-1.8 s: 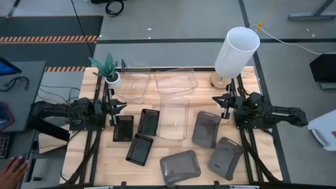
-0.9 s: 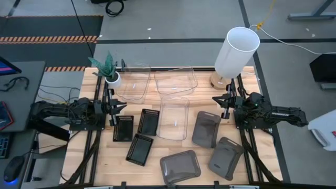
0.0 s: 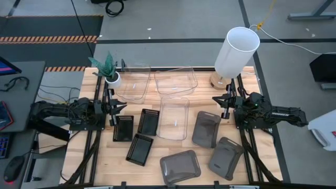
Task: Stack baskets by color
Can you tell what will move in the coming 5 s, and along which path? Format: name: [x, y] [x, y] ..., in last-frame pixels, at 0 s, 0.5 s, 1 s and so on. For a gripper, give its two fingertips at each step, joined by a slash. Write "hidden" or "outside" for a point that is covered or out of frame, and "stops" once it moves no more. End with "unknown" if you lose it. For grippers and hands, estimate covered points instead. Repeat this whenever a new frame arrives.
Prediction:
robot's right gripper: [212, 98]/[212, 97] [212, 98]/[212, 97] [212, 98]/[212, 97] [212, 98]/[212, 97] [216, 92]/[215, 92] [222, 87]/[221, 87] [206, 97]/[206, 97] [193, 104]/[194, 104] [184, 96]/[184, 95] [190, 109]/[191, 105] [192, 109]/[195, 105]

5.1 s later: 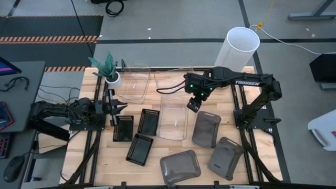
robot's right gripper: [191, 106]/[194, 102] [189, 103]/[191, 99] [190, 106]/[193, 102] [180, 105]/[182, 101] [174, 121]/[175, 115] [173, 132]/[175, 123] [168, 145]/[169, 135] [168, 146]/[169, 136] [169, 146]/[171, 137] [172, 141]/[174, 133] [173, 139]/[174, 136]

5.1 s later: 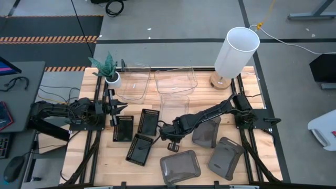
clear plastic basket: [173, 116] [177, 117] [177, 114] [177, 103] [175, 92] [178, 80] [180, 79] [184, 81] [186, 82] stops
clear plastic basket: [176, 82] [176, 82] [176, 82] [176, 82] [176, 82] [176, 82] [178, 83] [182, 83] [185, 83] stops
robot's right gripper: [173, 139]/[174, 138] [176, 140]/[176, 139] [176, 136]/[176, 135] [162, 115]/[162, 115] [158, 97]/[158, 97] [166, 79]/[166, 79] [169, 81]/[169, 80] [168, 85]/[168, 85] [172, 84]/[172, 84] [175, 82]/[175, 82] [175, 87]/[176, 86]

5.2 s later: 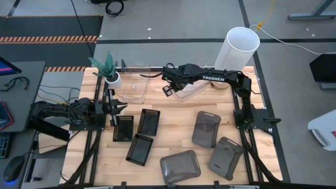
robot's left gripper: [127, 104]/[127, 105] [127, 104]/[127, 105] [127, 104]/[127, 105] [127, 104]/[127, 105] [127, 104]/[127, 105] [123, 95]/[123, 96] [125, 96]/[124, 97] [129, 101]/[129, 102] [134, 102]/[135, 102] [134, 96]/[136, 99] [131, 97]/[131, 101]
robot's right gripper: [175, 89]/[175, 88] [168, 93]/[171, 91] [167, 94]/[171, 89] [154, 107]/[155, 101] [160, 103]/[161, 97] [170, 85]/[171, 78] [166, 87]/[169, 80] [165, 87]/[168, 80] [165, 89]/[168, 82] [165, 95]/[168, 88] [163, 106]/[165, 98]

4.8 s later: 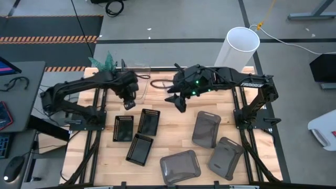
clear plastic basket: [185, 83] [185, 83] [185, 83] [185, 83] [185, 83] [185, 83] [185, 83] [185, 83] [185, 83] [185, 83] [175, 85]
clear plastic basket: [185, 85] [185, 85] [185, 85] [185, 85] [185, 85] [185, 85] [185, 85] [185, 85] [185, 85] [185, 85] [175, 87]
clear plastic basket: [133, 83] [133, 83] [133, 83] [133, 83] [133, 81] [137, 72] [161, 61] [180, 61] [180, 71] [178, 75] [173, 82]
robot's left gripper: [132, 98]/[134, 102] [130, 96]/[130, 101] [131, 97]/[130, 101] [132, 98]/[131, 102] [132, 100]/[132, 100] [136, 94]/[136, 94] [150, 84]/[150, 84] [168, 81]/[168, 81] [170, 86]/[170, 86] [165, 88]/[164, 88] [157, 93]/[157, 94]
robot's right gripper: [165, 100]/[167, 93] [160, 114]/[161, 106] [159, 115]/[161, 108] [158, 116]/[160, 109] [162, 117]/[163, 109] [175, 108]/[175, 100] [180, 104]/[181, 97] [186, 96]/[188, 89] stops

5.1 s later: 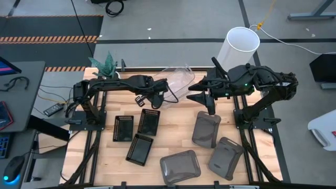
black slotted basket: [123, 129] [123, 129] [123, 129] [123, 129] [123, 129] [123, 129] [123, 129] [123, 129] [123, 129] [124, 133] [125, 136]
robot's left gripper: [155, 95]/[155, 95] [155, 93]/[153, 96] [149, 86]/[147, 94] [135, 97]/[135, 103] [122, 109]/[122, 115] [121, 113]/[121, 121] [123, 113]/[123, 121] [123, 116]/[123, 122] [122, 120]/[122, 120] [120, 120]/[120, 120] [128, 128]/[128, 128]

